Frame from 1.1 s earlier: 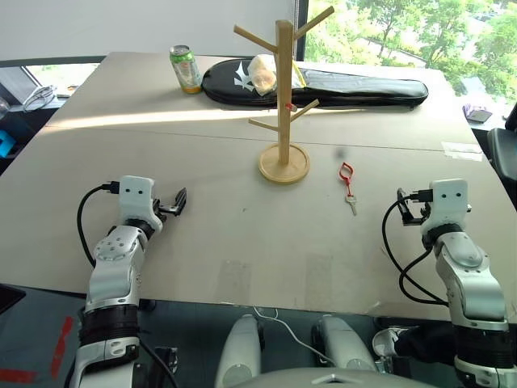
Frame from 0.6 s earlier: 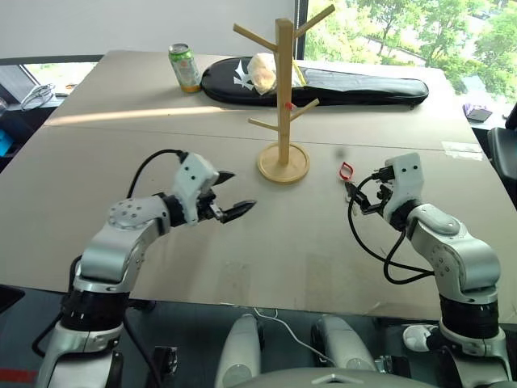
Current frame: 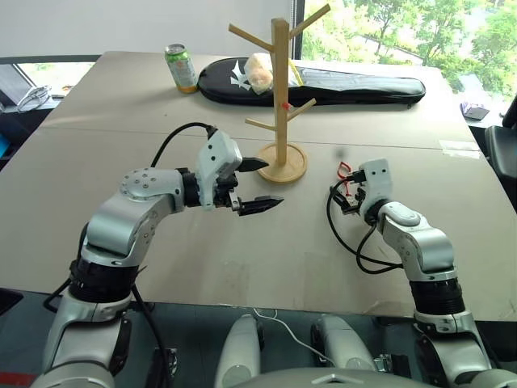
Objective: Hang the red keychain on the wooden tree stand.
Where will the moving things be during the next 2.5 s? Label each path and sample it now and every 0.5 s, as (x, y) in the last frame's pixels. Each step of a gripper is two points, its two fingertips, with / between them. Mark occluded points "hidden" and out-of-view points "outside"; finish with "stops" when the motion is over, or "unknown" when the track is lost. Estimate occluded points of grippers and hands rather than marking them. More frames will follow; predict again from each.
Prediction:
red keychain with key: (348, 187) (345, 185) (337, 192) (322, 162) (308, 143) (289, 139)
left gripper: (284, 199)/(269, 164) (284, 199)/(269, 164) (274, 192)/(255, 160) (265, 167)/(244, 141) (259, 147)/(235, 124) (255, 133)/(231, 113)
right gripper: (331, 187)/(361, 183) (344, 183)/(348, 181) (336, 191)/(339, 188) (325, 163)/(328, 159) (311, 144)/(315, 139) (297, 134)/(309, 121)

